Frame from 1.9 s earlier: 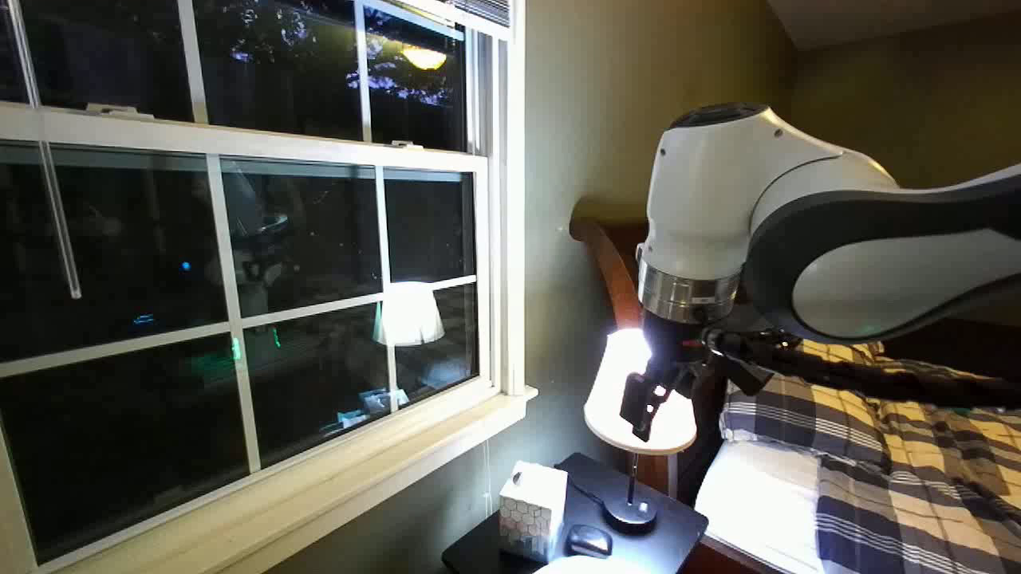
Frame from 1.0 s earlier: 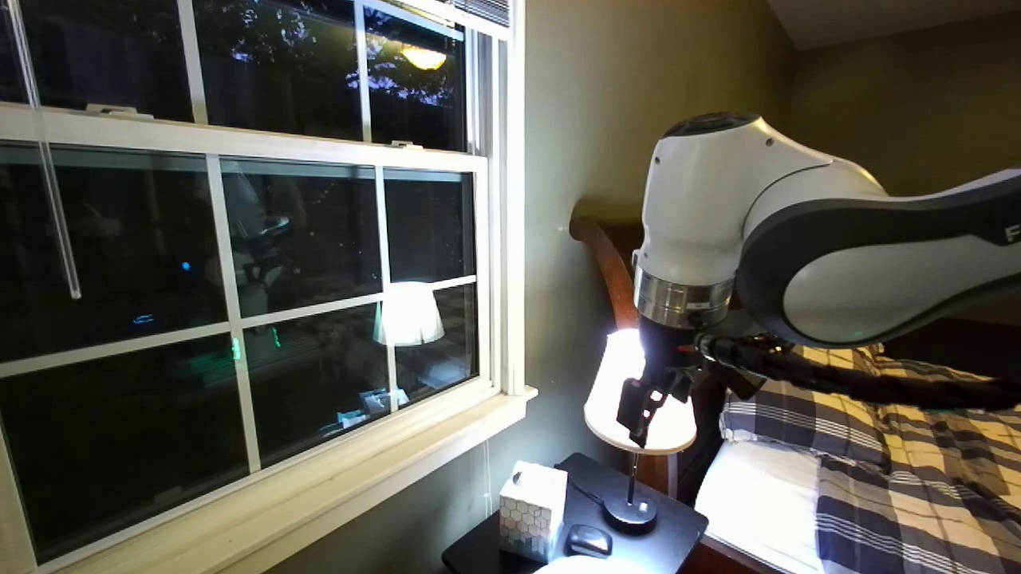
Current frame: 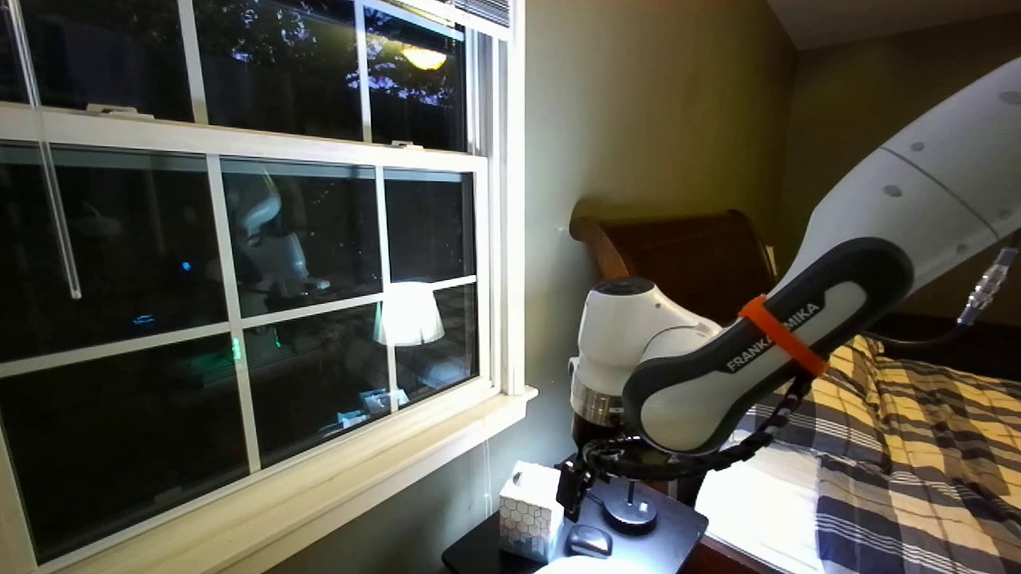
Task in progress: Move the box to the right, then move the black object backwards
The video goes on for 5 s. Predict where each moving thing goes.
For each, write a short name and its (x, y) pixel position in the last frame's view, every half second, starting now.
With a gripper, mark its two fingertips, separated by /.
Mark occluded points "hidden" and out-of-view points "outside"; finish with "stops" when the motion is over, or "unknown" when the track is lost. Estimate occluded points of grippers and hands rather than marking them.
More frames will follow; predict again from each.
patterned tissue box: (533, 512) (533, 512) (533, 512) (533, 512) (533, 512) hidden (533, 512) (536, 509) (545, 499) (554, 489) (560, 483)
gripper: (601, 480)/(572, 516) (589, 496)/(563, 530) (579, 503)/(541, 524) (576, 507)/(536, 525) (553, 546)/(503, 552) (530, 564)/(483, 556) (529, 542)/(488, 525) (532, 526)/(495, 507) (540, 505)/(508, 484) (558, 494)/(530, 472) (556, 493)/(530, 470)

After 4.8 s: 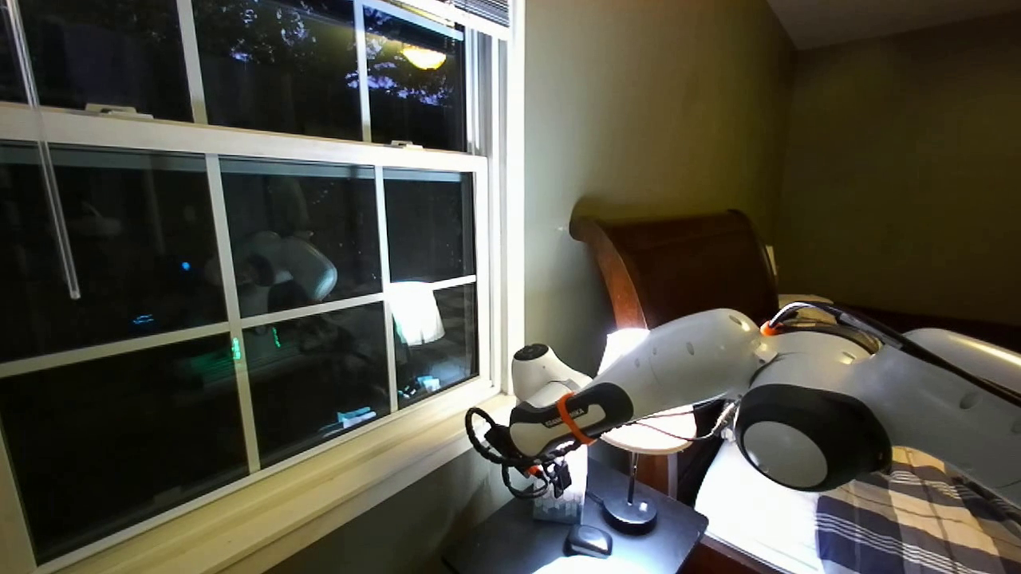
gripper: (560, 493)/(534, 470) (541, 501)/(511, 480) (529, 518)/(490, 507) (557, 516)/(515, 513) (560, 523)/(518, 524) (576, 522)/(538, 541) (588, 510)/(559, 539) (603, 515)/(580, 548) (604, 526)/(583, 560) stops

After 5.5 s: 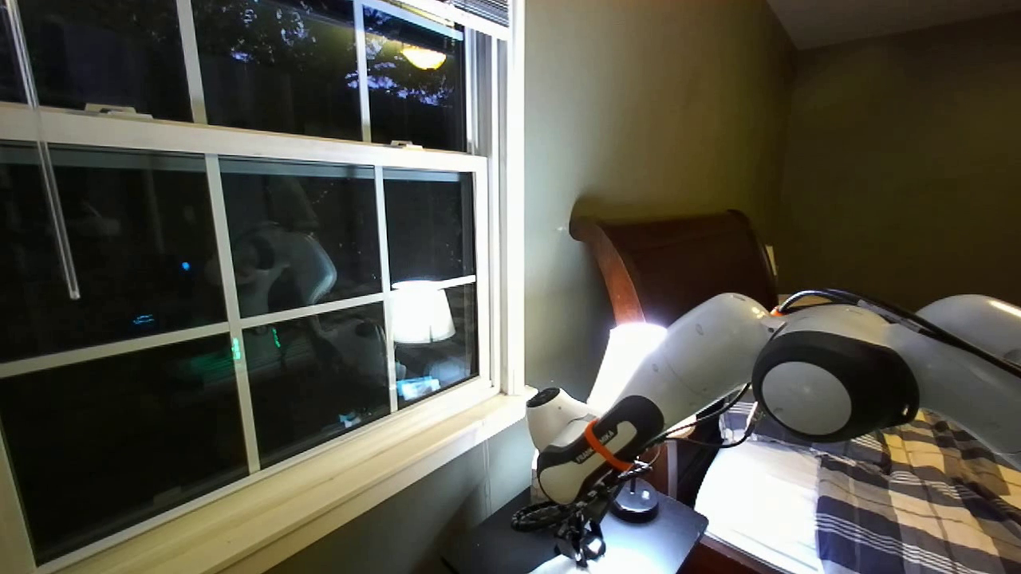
black computer mouse: (587, 542) (581, 545) (573, 549) (571, 549) (571, 549) (572, 549) (566, 545) (548, 537) (528, 532) (511, 533) (503, 532)
white tissue: (576, 569) (561, 569) (534, 568) stops
gripper: (599, 537)/(585, 562) (590, 536)/(569, 566) (581, 536)/(553, 562) (582, 533)/(552, 555) (582, 527)/(552, 547) (584, 535)/(558, 551) (582, 538)/(561, 552) (567, 530)/(543, 543) (546, 525)/(517, 531) (528, 533)/(497, 529) (520, 533)/(494, 521)

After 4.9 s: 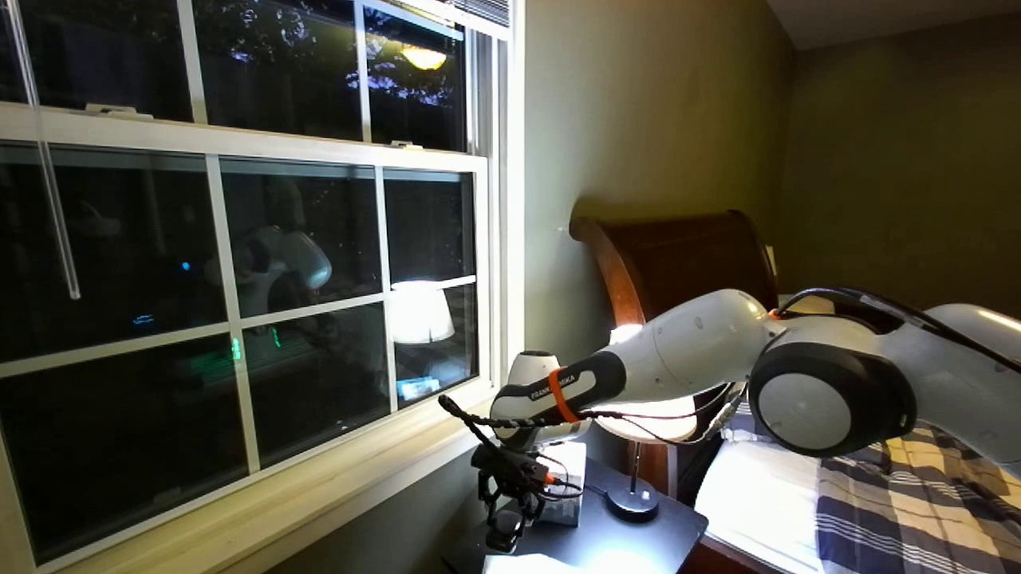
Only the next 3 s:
gripper: (523, 533)/(494, 523) (512, 533)/(490, 516) (503, 537)/(487, 517) (507, 546)/(485, 520) (508, 536)/(477, 513) (522, 512)/(480, 499) (553, 486)/(508, 484)

